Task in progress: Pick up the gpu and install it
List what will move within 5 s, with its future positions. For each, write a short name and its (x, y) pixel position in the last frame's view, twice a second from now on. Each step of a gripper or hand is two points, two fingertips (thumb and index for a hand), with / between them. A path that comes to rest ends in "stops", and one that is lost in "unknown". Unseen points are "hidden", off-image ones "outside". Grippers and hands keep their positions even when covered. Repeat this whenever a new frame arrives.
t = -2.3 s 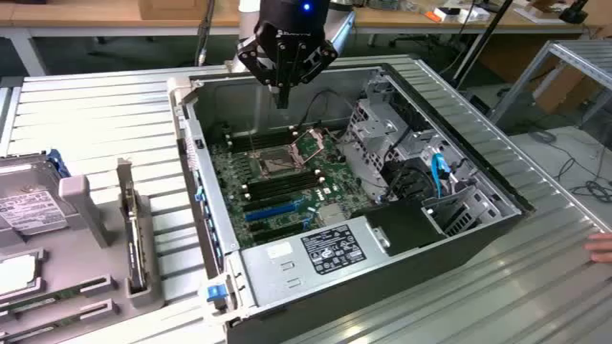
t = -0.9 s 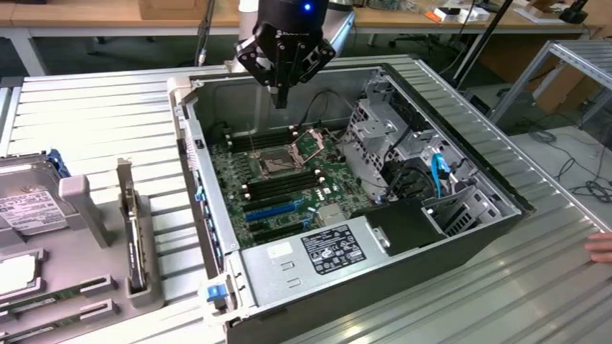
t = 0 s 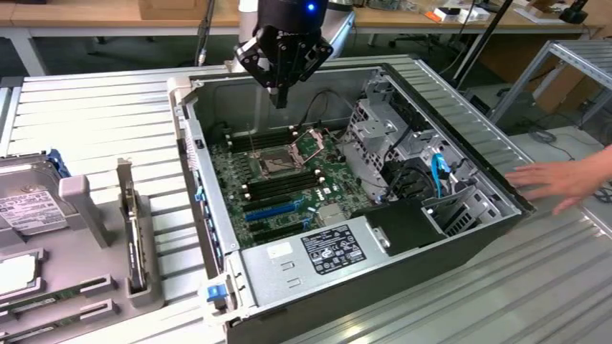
human hand: (553, 212)/(520, 196) (550, 211)/(516, 191) (550, 210)/(516, 191) (550, 210)/(516, 191) (542, 192)/(508, 180) (535, 174)/(500, 170) outside outside outside outside outside
gripper: (278, 103)/(278, 104) (275, 104)/(274, 104) (263, 105)/(263, 105) (242, 108)/(241, 108) (211, 110)/(211, 110) (185, 112)/(184, 112) (149, 115)/(149, 115) (117, 116)/(116, 116) (88, 116)/(87, 117) (52, 120)/(51, 120) (13, 125)/(12, 126)

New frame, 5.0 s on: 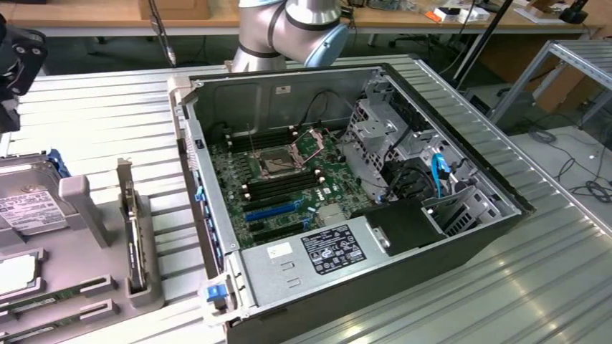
gripper: (13, 125)/(12, 126) (1, 132)/(0, 132) outside outside outside outside outside outside outside outside outside

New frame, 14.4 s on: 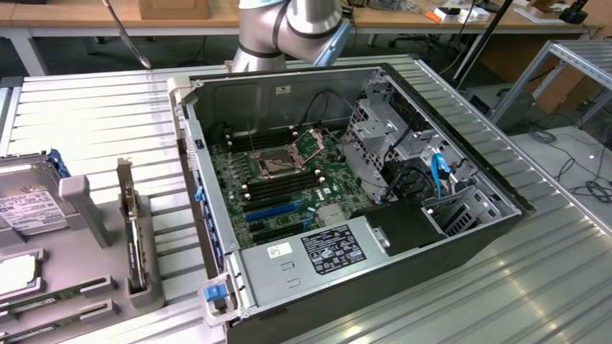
gripper: outside outside outside (2, 300)/(2, 300) (8, 306)/(8, 306) (14, 311)/(14, 311) (20, 315)/(20, 316) (21, 316)/(21, 316) (21, 316)/(21, 317) (25, 310)/(24, 328) (31, 314)/(30, 331)

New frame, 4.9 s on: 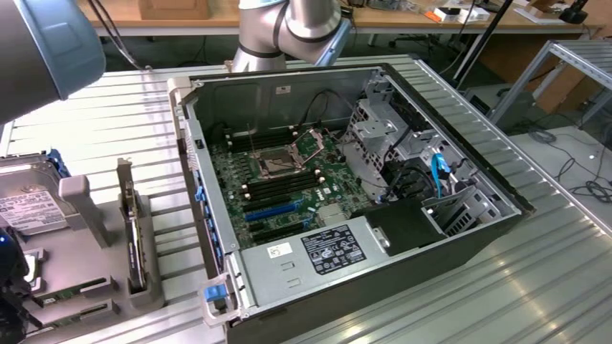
gripper: (29, 313)/(29, 331) (36, 317)/(35, 334) (40, 319)/(40, 336) (45, 318)/(44, 334) (48, 320)/(48, 336) (49, 321)/(49, 337) (49, 327)/(49, 331) (50, 327)/(50, 330) (49, 327)/(49, 330) (45, 325)/(45, 329) (41, 324)/(41, 328)

